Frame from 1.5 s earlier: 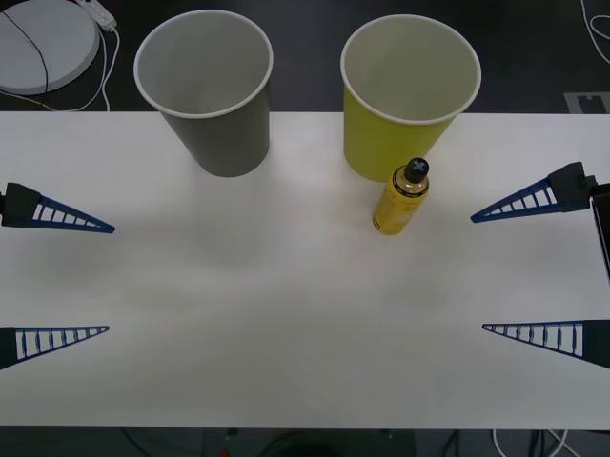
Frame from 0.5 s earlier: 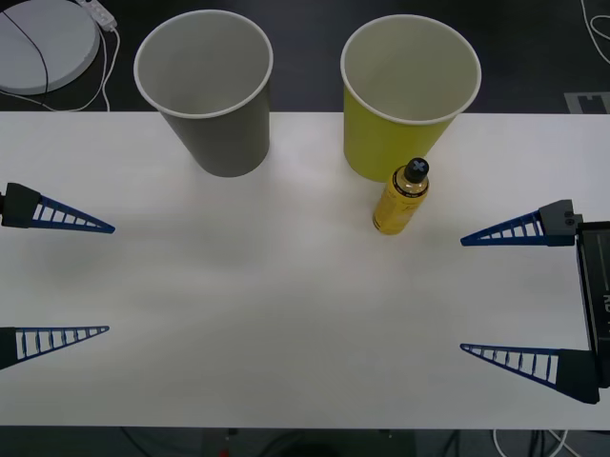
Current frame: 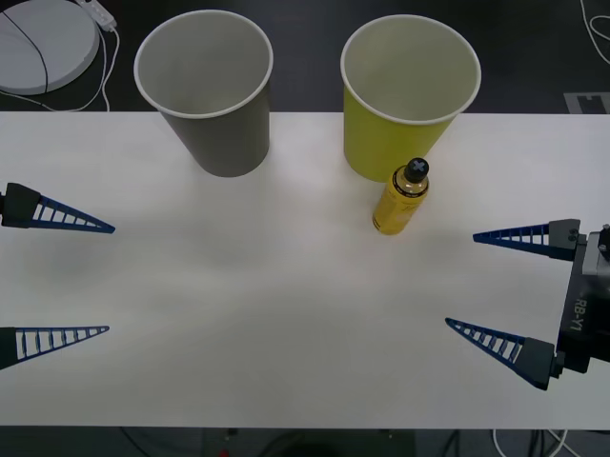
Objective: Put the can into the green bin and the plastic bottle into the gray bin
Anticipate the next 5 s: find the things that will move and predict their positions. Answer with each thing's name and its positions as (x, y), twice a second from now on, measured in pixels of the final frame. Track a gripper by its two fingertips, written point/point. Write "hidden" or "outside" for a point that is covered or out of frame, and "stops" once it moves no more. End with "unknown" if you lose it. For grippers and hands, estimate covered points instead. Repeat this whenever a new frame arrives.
robot's right gripper: (451, 321)/(475, 242) (458, 294)/(496, 233) (463, 279)/(508, 236) (448, 261)/(495, 225) (432, 250)/(480, 214) (417, 241)/(464, 206) (402, 230)/(449, 196) (388, 221)/(434, 188) (374, 208)/(420, 176) (364, 203)/(410, 171) (383, 190)/(396, 181)

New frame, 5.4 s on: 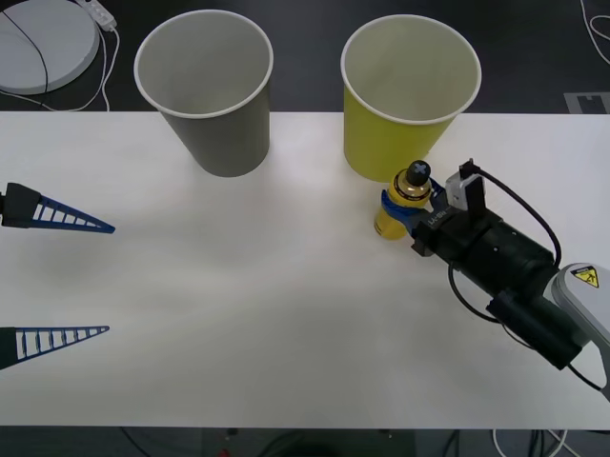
yellow plastic bottle with black cap: (402, 202) (410, 206) (413, 217) (414, 215) (409, 211) (396, 205) (382, 188) (377, 164) (395, 132) (409, 100) (398, 67)
robot's right gripper: (386, 189)/(397, 182) (395, 194)/(405, 186) (396, 204)/(406, 196) (396, 200)/(406, 190) (388, 200)/(398, 188) (368, 195)/(378, 182) (351, 181)/(361, 168) (344, 158)/(353, 146) (362, 127)/(372, 113) (379, 99)/(389, 84) (363, 62)/(372, 48)

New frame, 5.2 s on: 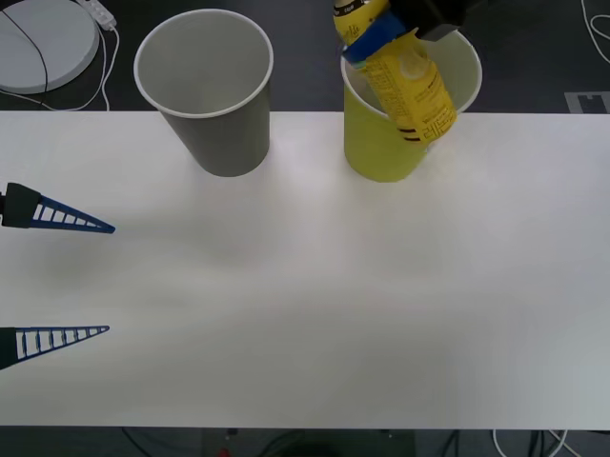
yellow plastic bottle with black cap: (391, 54) (349, 31) (302, 18) (256, 10) (223, 6) (203, 8) (189, 13) (189, 35) (201, 81) (199, 94) (199, 101)
robot's right gripper: (350, 48)/(360, 35) (313, 28)/(323, 16) (264, 12)/(276, 1) outside outside outside outside (143, 5)/outside (127, 12)/outside (130, 9)/outside (146, 28)/outside

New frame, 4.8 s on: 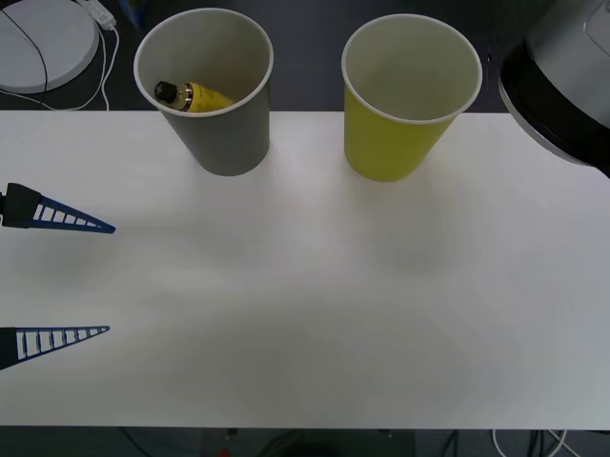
robot's right gripper: (139, 22)/outside (161, 43)/outside (183, 75)/(225, 16) (220, 122)/(253, 53) (264, 178)/(286, 102) (307, 220)/(317, 131) (352, 256)/(347, 159) (414, 287)/(394, 186) (457, 312)/(441, 210) (477, 315)/(464, 214) (484, 314)/(470, 215)

